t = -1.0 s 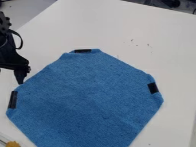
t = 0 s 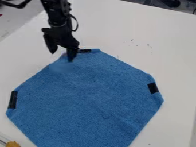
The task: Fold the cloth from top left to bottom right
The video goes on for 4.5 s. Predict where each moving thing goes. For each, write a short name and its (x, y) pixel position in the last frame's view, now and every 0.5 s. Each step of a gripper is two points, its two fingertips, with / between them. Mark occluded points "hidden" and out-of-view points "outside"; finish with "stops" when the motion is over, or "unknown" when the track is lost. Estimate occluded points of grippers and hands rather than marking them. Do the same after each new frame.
blue cloth with black tape: (85, 103) (85, 103) (84, 103) (84, 102) (84, 99) (82, 93) (82, 98) (82, 104) (82, 106) (82, 106)
black robot gripper: (53, 54)/(70, 62) (71, 46)/(87, 55) (77, 47)/(90, 55) (82, 48)/(91, 54) (85, 49)/(88, 52) (79, 39)/(81, 42) (72, 61)/(75, 63) (66, 94)/(72, 95) (54, 106)/(72, 109) (47, 116)/(77, 114)

